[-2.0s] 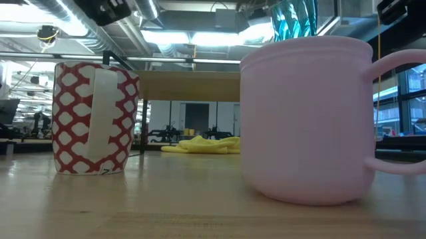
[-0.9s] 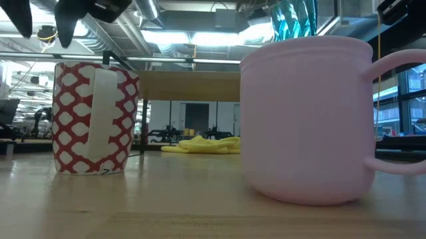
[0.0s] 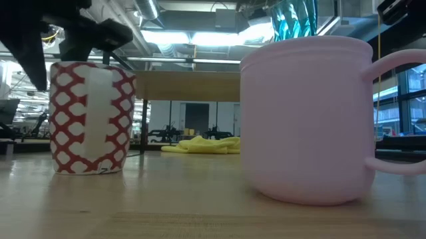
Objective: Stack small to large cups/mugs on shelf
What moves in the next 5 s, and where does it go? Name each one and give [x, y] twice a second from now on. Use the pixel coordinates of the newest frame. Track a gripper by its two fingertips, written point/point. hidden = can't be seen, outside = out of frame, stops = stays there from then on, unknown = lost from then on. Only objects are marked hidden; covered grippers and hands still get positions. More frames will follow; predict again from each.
red and white patterned mug: [93, 118] [88, 119] [89, 86] [159, 44] [215, 11] [214, 15] [215, 22] [219, 39] [218, 45] stops
robot's left gripper: [69, 93]/[40, 90] [57, 94]/[53, 93] [53, 57]/[50, 56] outside outside outside [195, 9]/[194, 9] [203, 28]/[202, 28] [202, 31]/[201, 31] stops

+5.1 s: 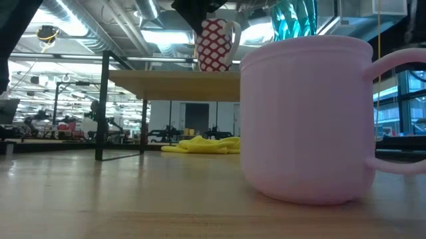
red and white patterned mug: [217, 47] [217, 49] [222, 45] [224, 44] [224, 44] [223, 44] [223, 44] [222, 44] [224, 52] [230, 52] [228, 52]
robot's left gripper: [202, 34]/[201, 34] [202, 37]/[201, 37] [208, 32]/[208, 32] [209, 32]/[208, 32] [209, 32]/[208, 32] [209, 32]/[208, 32] [209, 33]/[208, 33] [208, 32]/[207, 32] [211, 43]/[210, 43] [217, 42]/[216, 42] [215, 42]/[215, 42]
robot's right gripper: outside outside outside outside outside outside outside [264, 36]/[264, 36] [247, 54]/[247, 54] [235, 64]/[235, 64] [232, 60]/[232, 60]

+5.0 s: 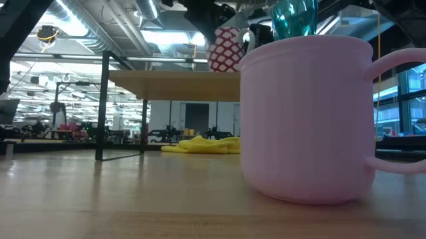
robot's left gripper: [215, 42]/[215, 42] [215, 42]/[214, 42] [215, 42]/[214, 42] [215, 42]/[213, 41] [216, 40]/[213, 39] [215, 39]/[213, 37] [211, 41]/[208, 40] [214, 30]/[211, 28] [194, 32]/[193, 30] [197, 37]/[196, 35] [191, 51]/[191, 51]
robot's right gripper: [232, 60]/[232, 60] [225, 55]/[225, 55] stops

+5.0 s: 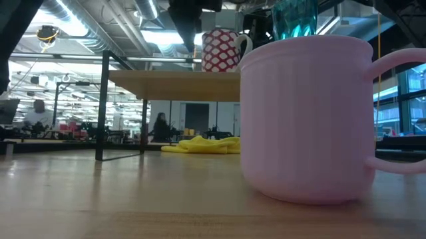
red and white patterned mug: [224, 54] [228, 55] [229, 56] [230, 55] [230, 54] [231, 54] [233, 54] stops
robot's left gripper: [191, 51]/[191, 51] [203, 51]/[203, 51] [204, 54]/[204, 54] [211, 56]/[211, 56] [214, 56]/[214, 56] [205, 56]/[205, 56] [210, 56]/[210, 56] [212, 66]/[212, 66] [204, 70]/[204, 70] [215, 58]/[215, 58] [215, 61]/[215, 61]
robot's right gripper: [228, 56]/[228, 56] [228, 56]/[228, 56] [231, 53]/[231, 53] [236, 54]/[236, 55] [240, 54]/[240, 55] [240, 67]/[240, 68] [238, 56]/[238, 57] [244, 54]/[244, 55] [247, 59]/[246, 60] stops

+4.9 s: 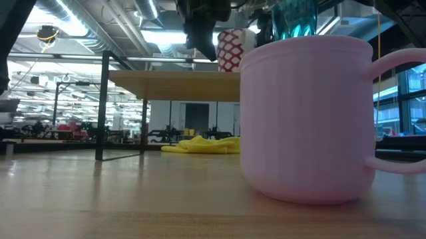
robot's left gripper: [214, 61]/[214, 61] [216, 62]/[216, 62] [214, 65]/[214, 65] [215, 63]/[215, 63] [218, 62]/[218, 62] [222, 61]/[222, 60] [217, 65]/[217, 65] [201, 49]/[201, 49] [197, 14]/[198, 14] outside outside
robot's right gripper: [247, 58]/[247, 58] [248, 55]/[248, 56] [248, 55]/[248, 55] [248, 56]/[248, 56] [251, 55]/[251, 55] [251, 55]/[251, 55] [249, 56]/[248, 56] [236, 42]/[236, 42] outside outside outside

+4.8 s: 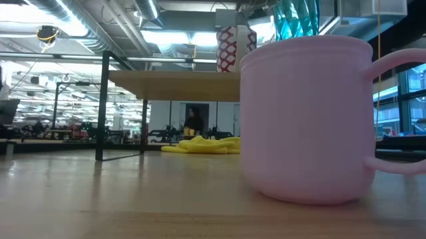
pink mug: [316, 119] [316, 119] [316, 119] [316, 119] [316, 119] [316, 119] [316, 119] [316, 119] [316, 119] [311, 119] [303, 118]
robot's left gripper: outside outside outside outside [144, 5]/[143, 5] [117, 31]/[117, 31] [107, 37]/[107, 37] [102, 40]/[102, 40] [100, 43]/[100, 43] [97, 47]/[97, 47] [96, 49]/[96, 49]
robot's right gripper: outside outside outside outside outside outside outside/[322, 12] [317, 34]/[337, 55] [292, 70]/[314, 80] [300, 89]/[312, 93] [275, 82]/[280, 85]

